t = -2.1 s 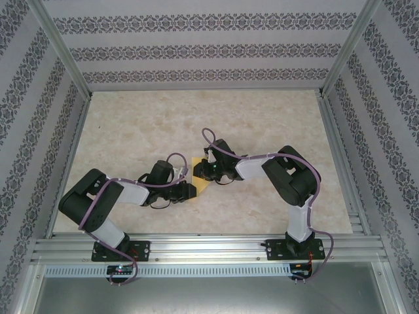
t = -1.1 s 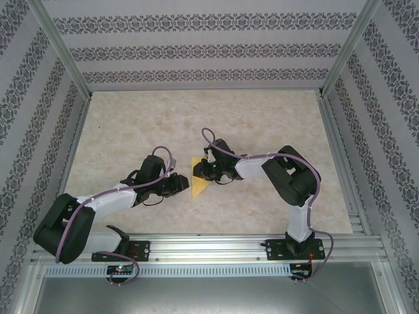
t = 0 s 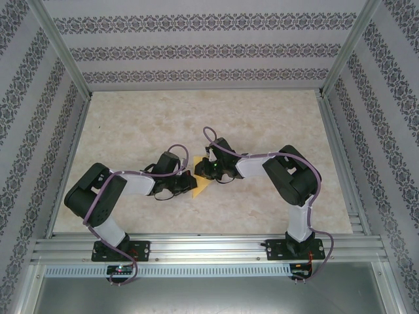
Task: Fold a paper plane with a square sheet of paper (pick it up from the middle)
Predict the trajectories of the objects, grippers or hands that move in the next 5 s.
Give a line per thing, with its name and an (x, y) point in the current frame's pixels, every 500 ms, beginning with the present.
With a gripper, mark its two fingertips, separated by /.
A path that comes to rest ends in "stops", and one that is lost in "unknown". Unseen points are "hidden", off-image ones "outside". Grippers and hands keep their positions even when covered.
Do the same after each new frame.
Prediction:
robot's right gripper: (195, 174)/(197, 175) (196, 171)/(198, 172) (195, 170)/(196, 171) (196, 174)/(197, 175) (201, 166)/(202, 167) (205, 157)/(207, 159) (208, 152)/(210, 153) (213, 141)/(215, 143) (200, 160)/(200, 160) (200, 166)/(200, 166) (200, 166)/(200, 167)

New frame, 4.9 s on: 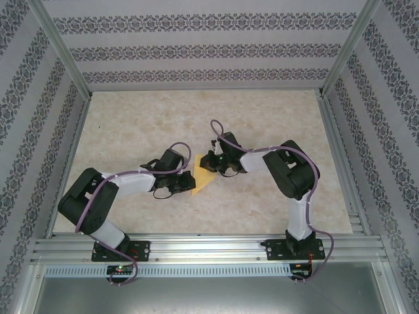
robot's left gripper: (193, 187)/(194, 187) (197, 187)/(199, 186) (198, 191)/(199, 190) (195, 192)/(196, 192) (193, 195)/(194, 195) (185, 200)/(186, 199) (195, 182)/(197, 181) (196, 186)/(197, 186) stops

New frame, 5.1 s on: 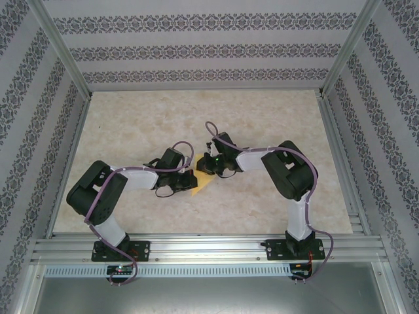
robot's right gripper: (197, 169)/(198, 170) (209, 155)/(210, 156) (214, 148)/(216, 149) (197, 162)/(198, 162) (198, 172)/(199, 172) (201, 166)/(202, 166) (202, 166)/(202, 166) (202, 165)/(204, 166) (204, 164)/(206, 165) (207, 161)/(208, 162) (204, 158)/(205, 158)

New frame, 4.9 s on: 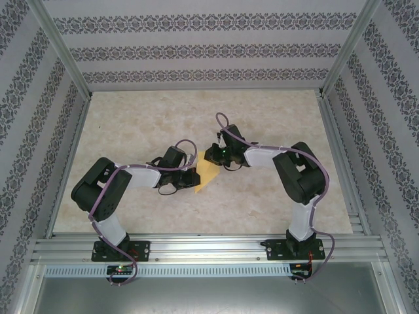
robot's left gripper: (199, 184)/(199, 184) (195, 184)/(197, 183) (196, 176)/(199, 175) (196, 183)/(199, 182) (200, 175)/(203, 174) (198, 180)/(200, 179) (186, 176)/(192, 175) (184, 180)/(191, 179) (185, 182)/(190, 181) stops
robot's right gripper: (205, 158)/(206, 159) (206, 161)/(207, 162) (205, 162)/(206, 162) (205, 162)/(206, 162) (205, 162)/(206, 162) (205, 158)/(211, 160) (216, 167)/(223, 172) (211, 170)/(217, 174) (212, 173)/(218, 177) stops

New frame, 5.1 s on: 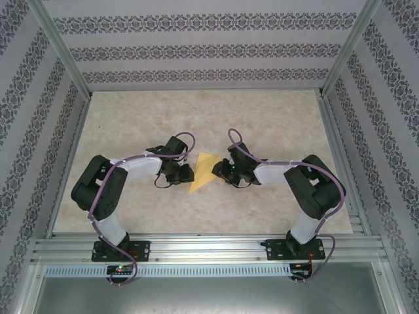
robot's right gripper: (212, 173)/(217, 177) (212, 173)/(217, 176) (211, 171)/(216, 174) (213, 169)/(219, 173) (214, 169)/(220, 173) (214, 170)/(219, 174) (213, 170)/(218, 173) (213, 171)/(218, 174) (207, 168)/(212, 172) (202, 164)/(208, 169) (199, 166)/(205, 170)

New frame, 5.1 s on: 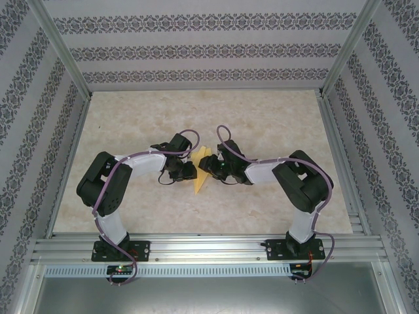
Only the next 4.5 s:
yellow folded paper: (201, 167) (200, 166) (208, 157) (220, 157) (218, 164) (209, 170) (200, 175) (198, 177) (198, 177) (202, 178)
robot's left gripper: (190, 179)/(194, 178) (189, 179)/(194, 178) (182, 176)/(189, 175) (154, 174)/(164, 170) (139, 174)/(149, 168) (138, 175)/(149, 168) (147, 178)/(158, 172) (167, 183)/(177, 177) (171, 184)/(182, 178) (172, 184)/(183, 179)
robot's right gripper: (199, 166)/(204, 171) (196, 166)/(200, 168) (203, 165)/(204, 165) (228, 153)/(229, 153) (213, 169)/(215, 168) (190, 182)/(202, 177) (195, 170)/(204, 169) (204, 178)/(208, 179) (203, 170)/(211, 172) (209, 173)/(211, 174)

